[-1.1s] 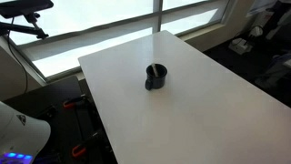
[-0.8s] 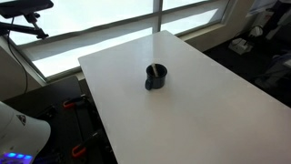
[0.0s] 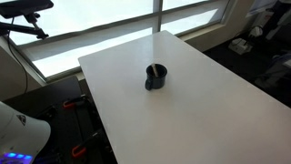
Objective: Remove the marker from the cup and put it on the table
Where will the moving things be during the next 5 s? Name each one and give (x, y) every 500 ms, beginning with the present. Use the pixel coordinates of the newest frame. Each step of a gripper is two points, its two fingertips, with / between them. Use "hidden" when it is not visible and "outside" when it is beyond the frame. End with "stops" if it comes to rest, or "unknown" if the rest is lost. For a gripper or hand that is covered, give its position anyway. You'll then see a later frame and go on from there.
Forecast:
gripper: outside outside outside outside (128, 15)/(119, 4) (128, 16)/(119, 5) (134, 30)/(129, 17) (150, 47)/(148, 33) (153, 59)/(153, 45) (154, 61)/(153, 48) (154, 67)/(151, 54)

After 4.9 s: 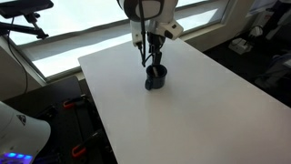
marker with orange cap: (156, 74) (156, 74) (156, 72) (158, 69) (161, 70) (163, 68) (162, 56) (153, 47) (132, 45) (126, 59) (128, 74)
gripper: (154, 66)/(151, 53) (154, 67)/(151, 58) (155, 63)/(153, 59) (157, 59)/(155, 56) (165, 60)/(163, 58) (166, 62)/(164, 59) (166, 47)/(164, 45) (160, 33)/(158, 31) (137, 36)/(136, 34) (133, 53)/(132, 51) (135, 69)/(133, 67)

